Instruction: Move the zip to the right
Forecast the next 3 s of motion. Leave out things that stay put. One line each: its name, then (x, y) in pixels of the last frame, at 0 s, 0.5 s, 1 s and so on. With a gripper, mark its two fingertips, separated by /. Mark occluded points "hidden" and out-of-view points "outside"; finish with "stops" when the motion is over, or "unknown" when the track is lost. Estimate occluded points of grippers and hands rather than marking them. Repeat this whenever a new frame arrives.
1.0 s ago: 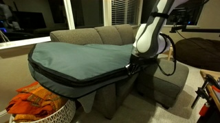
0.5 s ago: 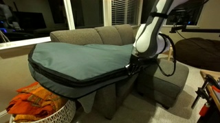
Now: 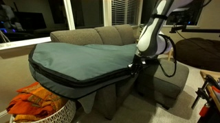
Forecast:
robot gripper: (133, 75)/(132, 74) (135, 74)/(134, 73) (136, 74)/(135, 73) (136, 74)/(135, 73) (136, 74)/(135, 73) (138, 73)/(135, 73) (140, 73)/(133, 72)

